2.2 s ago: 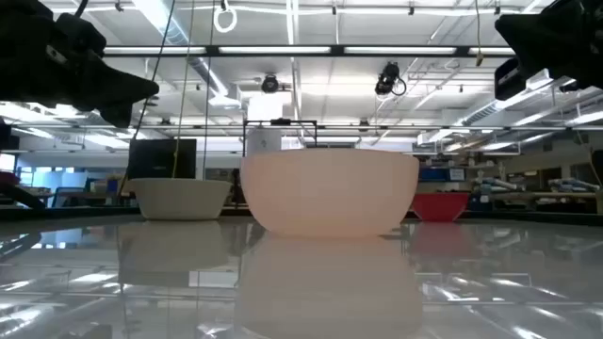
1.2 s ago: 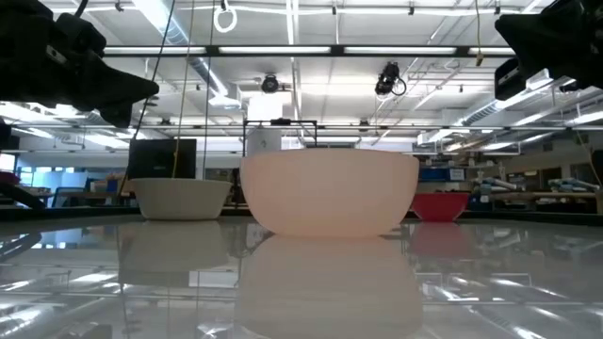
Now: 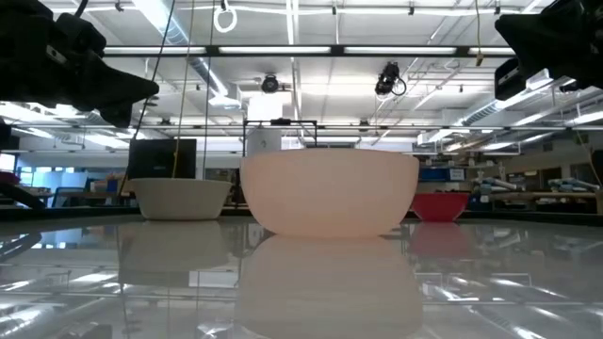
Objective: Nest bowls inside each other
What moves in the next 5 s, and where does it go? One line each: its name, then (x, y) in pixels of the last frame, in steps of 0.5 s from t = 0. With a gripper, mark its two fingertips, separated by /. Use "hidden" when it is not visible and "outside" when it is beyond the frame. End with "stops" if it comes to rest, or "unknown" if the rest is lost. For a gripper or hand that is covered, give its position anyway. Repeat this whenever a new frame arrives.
robot's left gripper: (156, 88)/(155, 86) (157, 83)/(156, 82) (159, 79)/(157, 77) (160, 69)/(159, 67) (161, 46)/(161, 43) (165, 1)/outside outside (198, 1)/outside (177, 63)/(182, 52) (153, 74)/(159, 65) (139, 82)/(146, 74)
robot's right gripper: (498, 23)/(494, 27) (498, 23)/(494, 27) (475, 31)/(473, 35) (460, 70)/(460, 74) (448, 49)/(447, 53) outside/(445, 5) (427, 3)/(432, 16) (426, 5)/(431, 17) (339, 60)/(349, 71) (265, 150)/(279, 159) (223, 172)/(237, 181)

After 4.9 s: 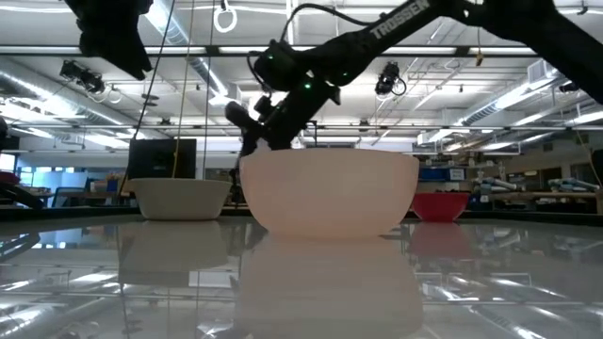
grey-beige bowl: (181, 199) (179, 193) (241, 147) (301, 115) (318, 179) (318, 170) stops
robot's left gripper: (144, 79)/(150, 72) (134, 84)/(140, 78) (133, 85)/(140, 78) (150, 78)/(159, 72) (152, 79)/(160, 74) (155, 78)/(162, 71) (190, 63)/(195, 56) (208, 89)/(215, 80) (205, 78)/(214, 62) (176, 92)/(182, 80) (151, 97)/(157, 79)
robot's right gripper: (231, 169)/(245, 178) (209, 193)/(220, 200) (254, 121)/(254, 121) (320, 124)/(321, 125) (332, 159)/(339, 161) (431, 106)/(446, 110) outside outside outside (351, 116)/(352, 117) (326, 166)/(331, 169)

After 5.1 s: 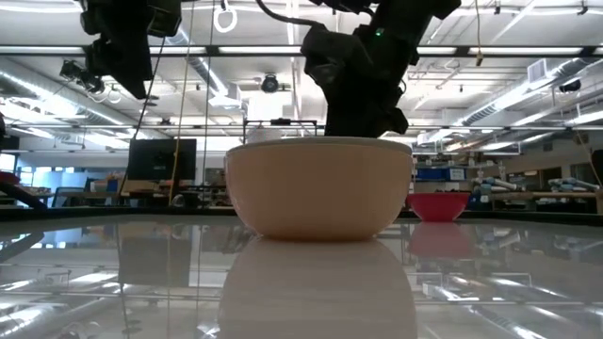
robot's left gripper: (146, 98)/(152, 81) (88, 95)/(83, 74) outside outside outside outside outside outside outside outside outside
robot's right gripper: (324, 163)/(334, 168) (363, 99)/(376, 108) (349, 38)/(359, 60) (298, 37)/(310, 64) (258, 20)/(268, 46) (236, 50)/(251, 80) (46, 49)/(80, 87) outside outside outside (40, 38)/(92, 78)

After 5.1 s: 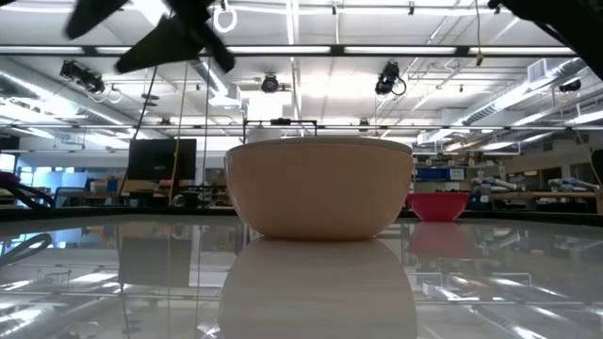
orange patterned bowl: hidden hidden hidden (252, 72) (309, 137) hidden hidden hidden hidden hidden hidden
small red bowl: (438, 206) (438, 206) (438, 206) (438, 206) (438, 206) (438, 206) (437, 206) (422, 178) (364, 134) hidden hidden
robot's left gripper: outside outside outside (254, 107)/(255, 106) (286, 155)/(287, 154) (286, 164)/(300, 154) (287, 150)/(302, 137) (289, 156)/(304, 144) (285, 87)/(299, 73) (278, 31)/(292, 13) (268, 6)/outside
robot's right gripper: (73, 32)/(119, 67) (208, 47)/(235, 61) (348, 55)/(368, 67) (435, 79)/(452, 90) (455, 123)/(473, 126) (457, 166)/(480, 165) (454, 205)/(471, 204) (441, 179)/(443, 179) (382, 144)/(384, 146) (340, 133)/(342, 136) (326, 101)/(338, 116)

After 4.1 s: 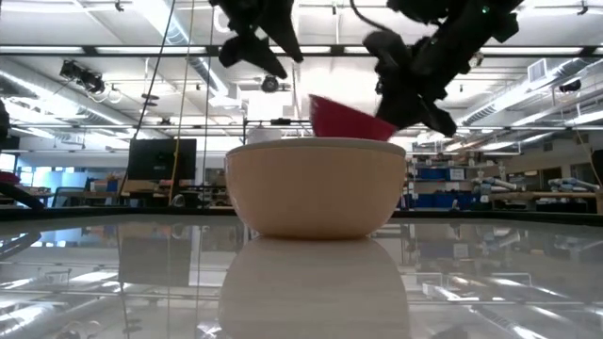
robot's left gripper: (284, 76)/(298, 61) (279, 27)/(292, 8) outside (197, 17)/(197, 4) (171, 32)/(171, 32) (137, 44)/(137, 44) (138, 71)/(138, 71) (140, 72)/(140, 72) stops
robot's right gripper: (368, 139)/(370, 141) (333, 131)/(336, 136) (337, 80)/(351, 96) outside outside (514, 16)/(514, 16) (496, 57)/(496, 57) (494, 57)/(490, 61) stops

